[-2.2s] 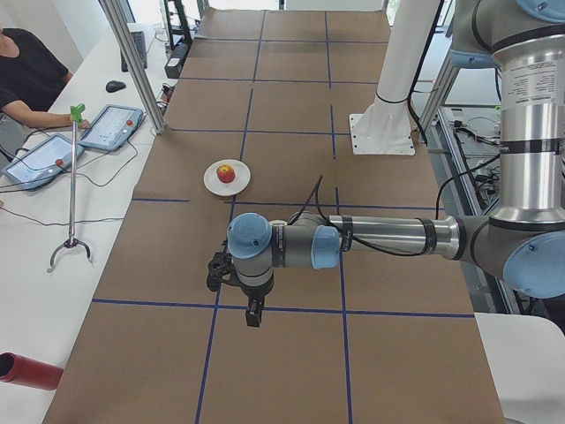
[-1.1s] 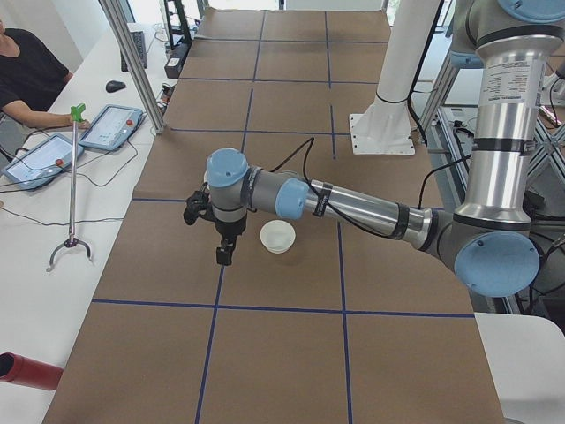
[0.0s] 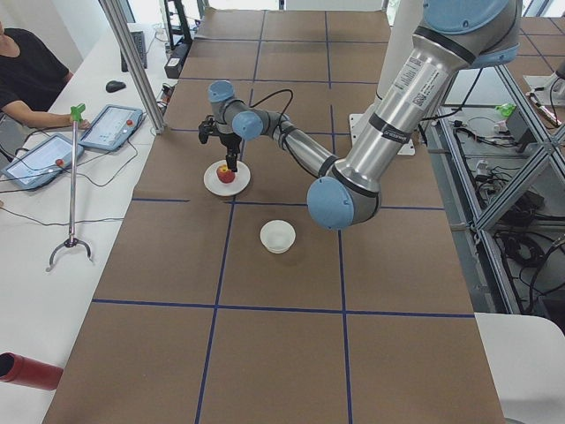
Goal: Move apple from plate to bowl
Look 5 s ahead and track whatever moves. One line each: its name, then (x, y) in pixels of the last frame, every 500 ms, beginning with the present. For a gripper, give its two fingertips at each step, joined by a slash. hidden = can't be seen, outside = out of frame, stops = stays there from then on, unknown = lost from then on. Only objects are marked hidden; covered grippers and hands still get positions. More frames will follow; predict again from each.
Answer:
red-yellow apple: (226, 174) (226, 174) (226, 174) (225, 172) (222, 167) (219, 163) (230, 167) (246, 189) (262, 211) (272, 227) (271, 231)
black robot gripper: (231, 171)/(233, 166) (228, 175)/(231, 169) (224, 178)/(228, 172) (222, 177)/(226, 171) (220, 173)/(223, 167) (218, 169)/(220, 163) (230, 173)/(231, 166) (248, 197)/(249, 188) (266, 221)/(266, 210) (277, 237)/(277, 225) (278, 239)/(278, 228)

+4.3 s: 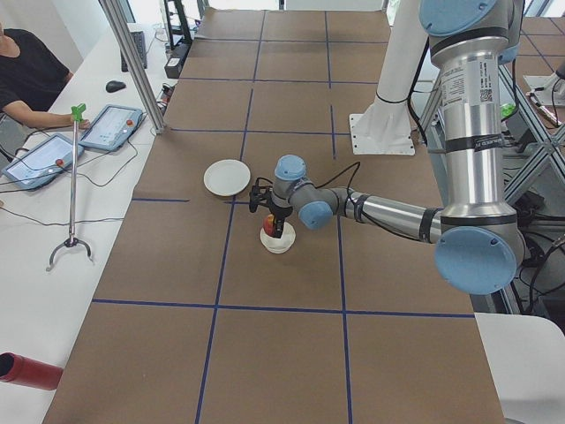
red-yellow apple: (272, 225) (272, 229) (271, 233) (271, 237) (271, 237) (271, 237) (271, 237) hidden (271, 237) stops
black robot gripper: (277, 236)/(277, 224) (278, 238)/(278, 227) (278, 240)/(278, 229) (275, 244)/(275, 233) (256, 251)/(258, 243) (238, 259)/(240, 252) (225, 277)/(229, 271) (242, 318)/(247, 311) (254, 329)/(258, 322) stops

